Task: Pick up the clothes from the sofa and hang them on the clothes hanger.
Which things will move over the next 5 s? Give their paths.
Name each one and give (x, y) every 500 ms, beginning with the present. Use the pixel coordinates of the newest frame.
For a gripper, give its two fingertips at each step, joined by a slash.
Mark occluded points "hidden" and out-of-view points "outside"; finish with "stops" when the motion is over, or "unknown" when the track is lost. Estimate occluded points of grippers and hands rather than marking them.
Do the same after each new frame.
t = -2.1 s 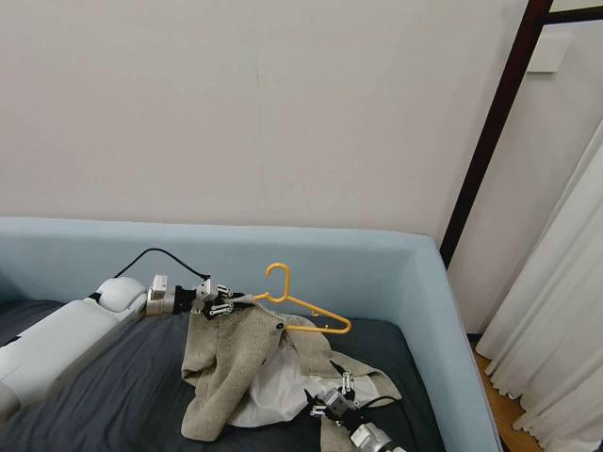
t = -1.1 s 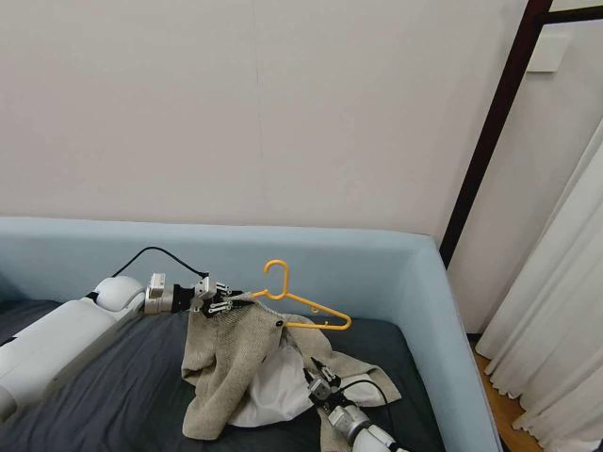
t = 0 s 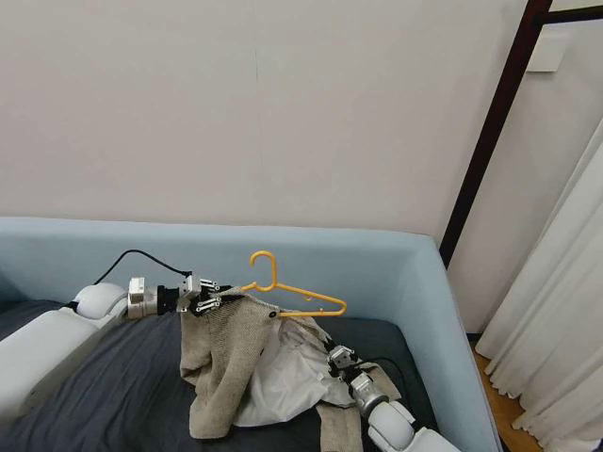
beige knit jacket: (276, 366) (268, 370) (266, 370) (268, 368) (274, 365) (284, 357) (295, 338) (299, 320) (303, 302) (301, 294) (304, 309)
yellow plastic hanger: (269, 295) (262, 310) (255, 317) (256, 310) (260, 306) (275, 296) (288, 268) (294, 251) (301, 234) (303, 231) (310, 245)
robot's left gripper: (240, 291)/(241, 295) (231, 301)/(231, 305) (228, 306)/(228, 309) (230, 300)/(230, 304) (226, 293)/(227, 296) (254, 294)/(254, 297) (263, 259)/(264, 262) (274, 231)/(275, 235) (276, 225)/(277, 229) (273, 223)/(275, 227) (282, 238)/(283, 242)
robot's right gripper: (325, 340)/(325, 340) (329, 323)/(329, 323) (326, 309)/(326, 309) (328, 304)/(328, 304) (346, 300)/(346, 300) (342, 296)/(342, 296) (340, 298)/(340, 299) (320, 312)/(320, 312) (324, 315)/(318, 319) (355, 293)/(330, 310) (407, 247)/(377, 277)

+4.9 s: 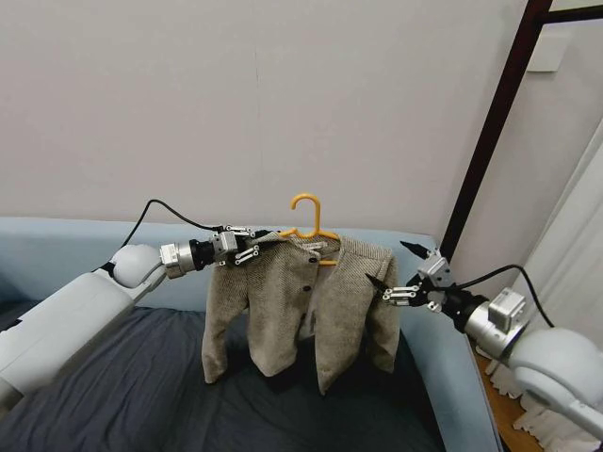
beige knit jacket: (301, 304) (318, 327) (324, 340) (330, 343) (333, 341) (340, 332) (347, 323) (347, 317) (343, 316) stops
yellow plastic hanger: (307, 242) (322, 258) (331, 272) (333, 277) (332, 273) (334, 258) (336, 243) (337, 232) stops
robot's left gripper: (278, 235)/(279, 239) (292, 246)/(292, 250) (303, 260)/(303, 264) (301, 265)/(301, 270) (295, 256)/(296, 266) (275, 236)/(284, 269) (252, 268)/(273, 309) (261, 261)/(291, 289) (279, 268)/(307, 287) (296, 277)/(305, 283) (304, 281)/(305, 281)
robot's right gripper: (402, 245)/(371, 273) (410, 258)/(389, 292) (393, 275)/(377, 300) (385, 290)/(382, 296) (384, 293)/(382, 296) (382, 286)/(380, 289) (383, 265)/(380, 267) (371, 260)/(369, 262) (369, 262)/(366, 263) stops

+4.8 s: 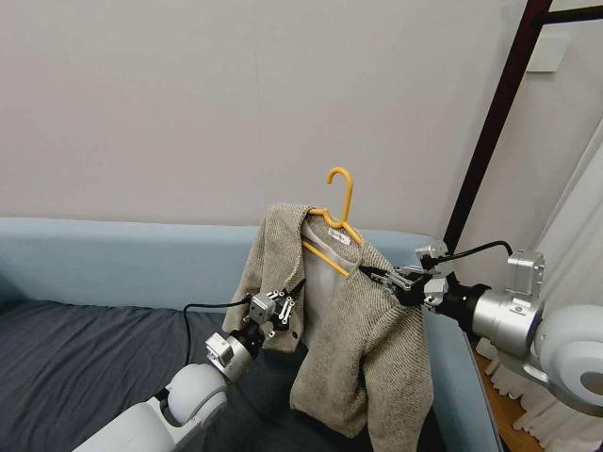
beige knit jacket: (339, 319) (347, 320) (355, 320) (363, 317) (372, 313) (380, 311) (417, 308) (500, 301) (531, 293) (564, 280) (535, 232)
yellow plastic hanger: (334, 234) (339, 234) (344, 234) (356, 229) (367, 224) (381, 219) (427, 210) (514, 194) hidden hidden (573, 127)
robot's left gripper: (301, 281)/(302, 281) (316, 287)/(316, 288) (296, 283)/(301, 287) (248, 285)/(273, 296) (196, 327)/(236, 327) (160, 370)/(205, 369) stops
robot's right gripper: (367, 265)/(365, 266) (372, 264)/(369, 265) (371, 265)/(368, 265) (385, 256)/(382, 257) (397, 247)/(394, 247) (399, 253)/(396, 253) (444, 231)/(440, 231) (520, 222)/(516, 221) outside outside (571, 153)/(567, 153)

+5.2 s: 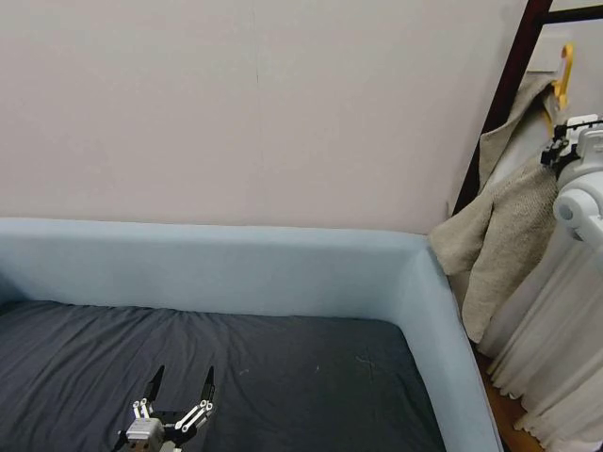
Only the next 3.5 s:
beige knit jacket: (505, 204) (533, 179) (516, 179) (514, 187) (503, 195) (487, 187) (496, 181) (496, 168)
yellow plastic hanger: (556, 105) (571, 55) (567, 43) (562, 49) (551, 56) (544, 61) stops
robot's right gripper: (565, 132)/(561, 132) (579, 84)/(574, 85) (570, 67)/(566, 67) (563, 70)/(558, 69) (545, 81)/(541, 80) (544, 79)/(523, 77) (546, 69)/(500, 67) (478, 178)/(438, 182)

